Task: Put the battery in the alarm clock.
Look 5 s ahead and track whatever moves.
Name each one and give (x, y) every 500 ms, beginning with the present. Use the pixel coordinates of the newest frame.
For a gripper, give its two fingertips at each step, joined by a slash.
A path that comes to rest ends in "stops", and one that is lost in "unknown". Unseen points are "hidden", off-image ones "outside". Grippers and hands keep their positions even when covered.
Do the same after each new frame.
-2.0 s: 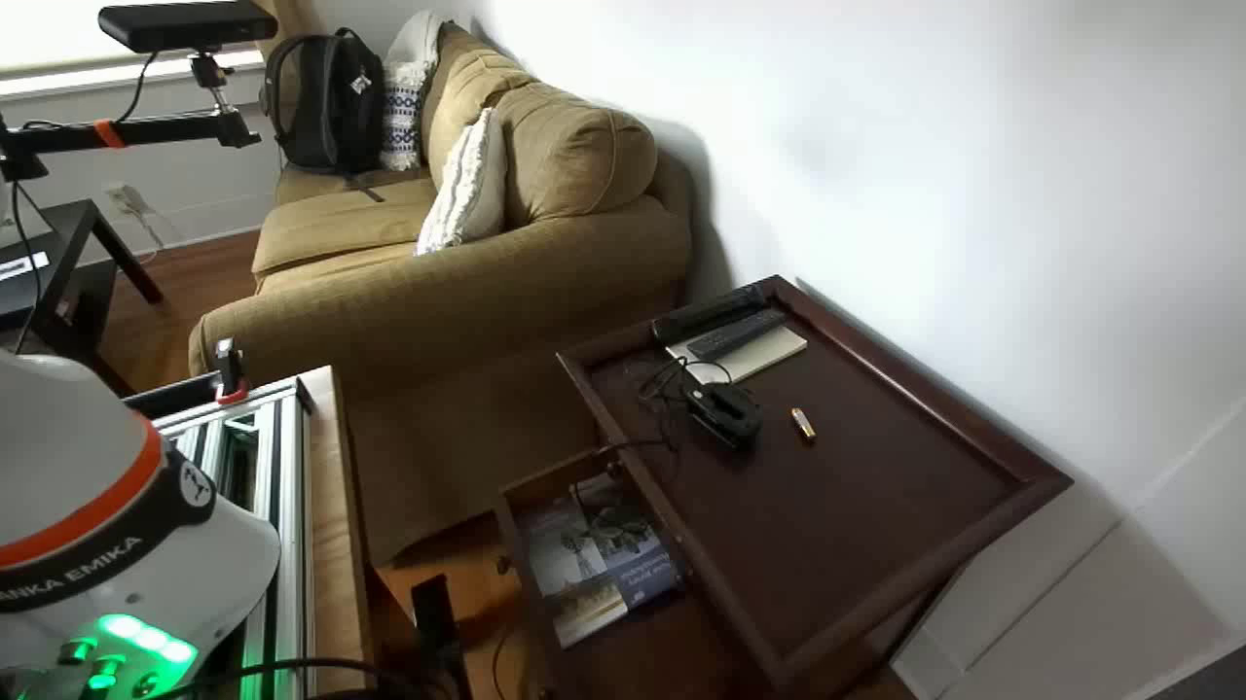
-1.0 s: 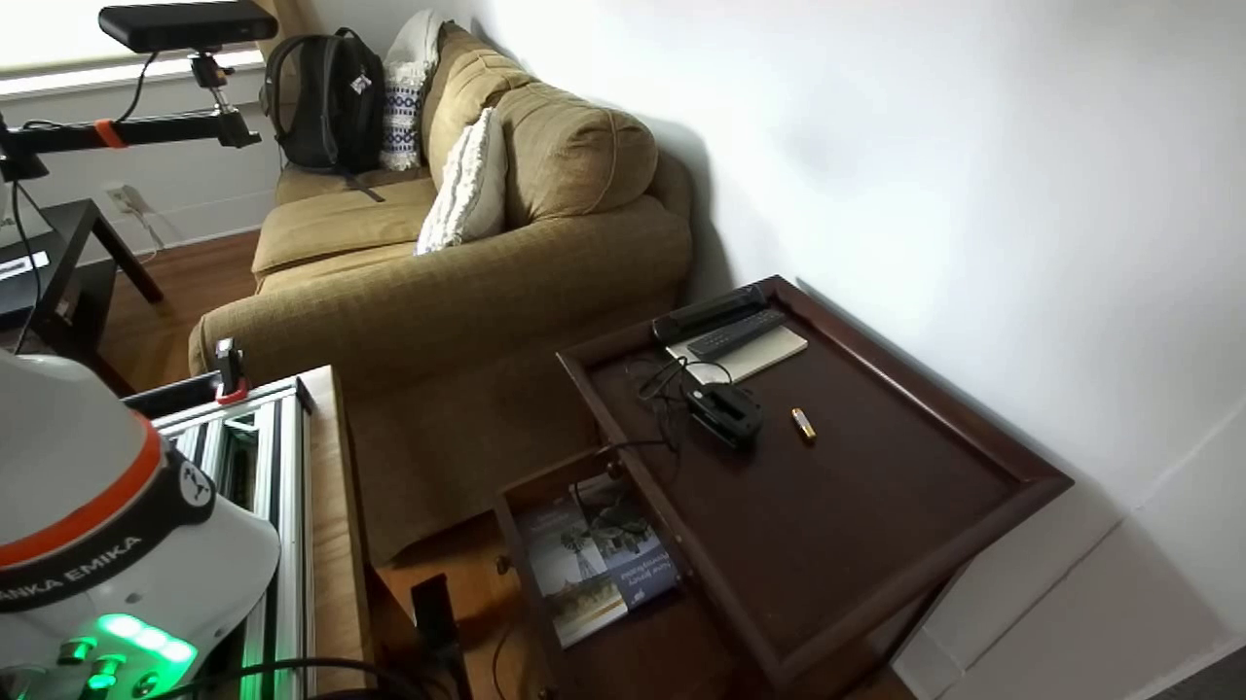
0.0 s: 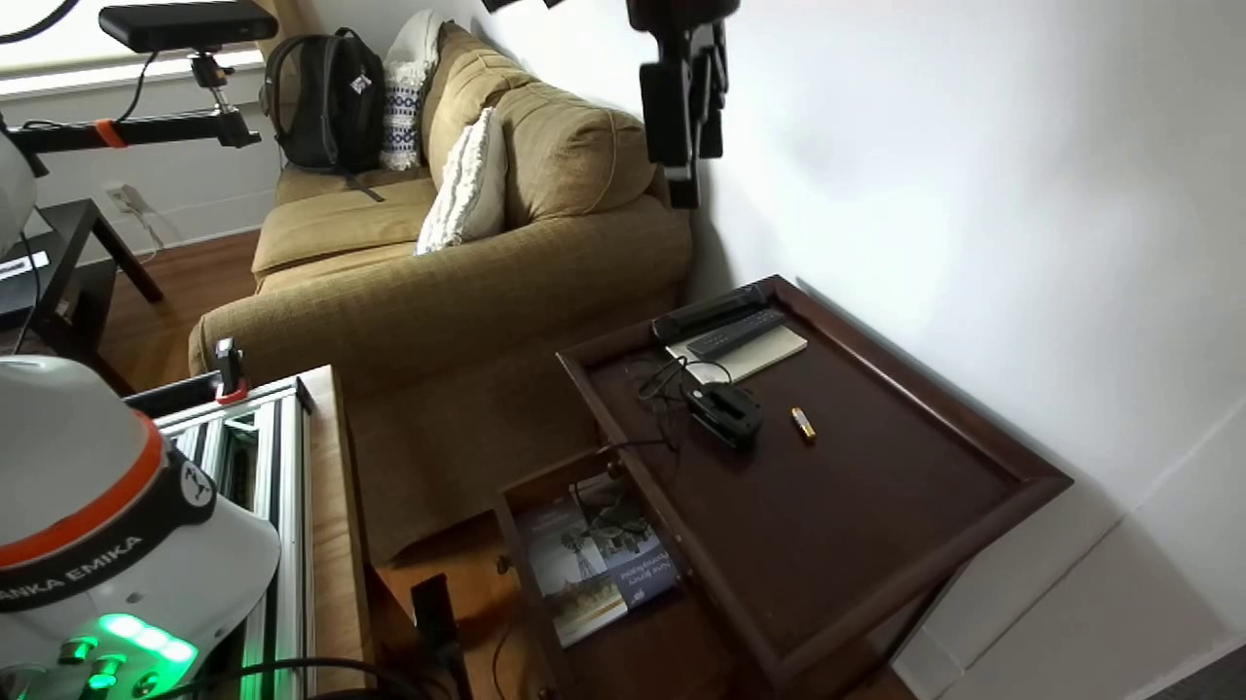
gripper: (689, 204)/(710, 159) (732, 315)/(756, 263) (745, 313)/(769, 260) (808, 376)/(849, 317) (778, 395)/(824, 348) (774, 410)/(813, 368) (785, 423)/(821, 384) (788, 433)/(815, 404) (786, 432)/(816, 401) (791, 425)/(803, 412) (795, 422)/(801, 415)

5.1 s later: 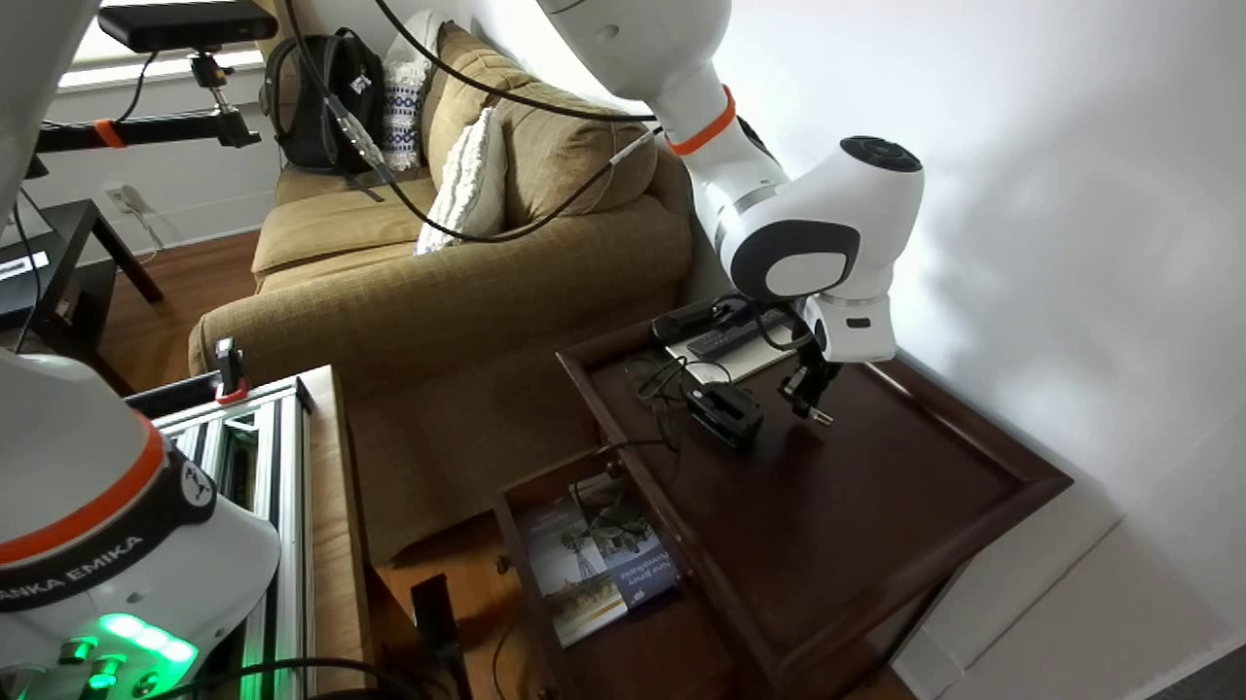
small orange and silver battery: (816, 414) (778, 390) (741, 365) (716, 370) (716, 383) (715, 391) (719, 394) (723, 398) (726, 403) stops
gripper: (801, 415)/(807, 408) (792, 371)/(799, 365) (726, 357)/(734, 352) (702, 367)/(711, 363) (706, 376)/(715, 372) (701, 390)/(710, 384) (707, 385)/(715, 379) (707, 391)/(715, 385) (707, 394)/(715, 388) (714, 400)/(723, 393) (719, 399)/(726, 393)

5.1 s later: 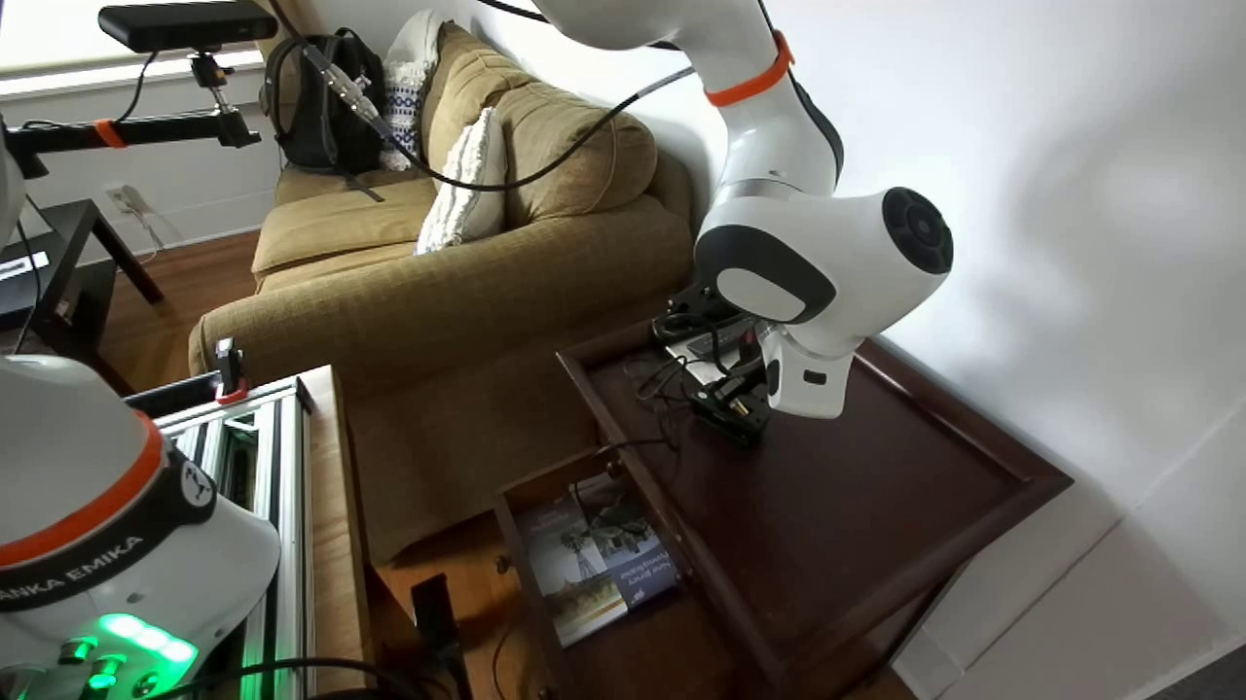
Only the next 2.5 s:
gripper: (719, 399)/(727, 392) (714, 398)/(742, 375) (712, 387)/(750, 349) (742, 369)/(758, 321) (774, 342)/(762, 288) (787, 346)/(745, 299)

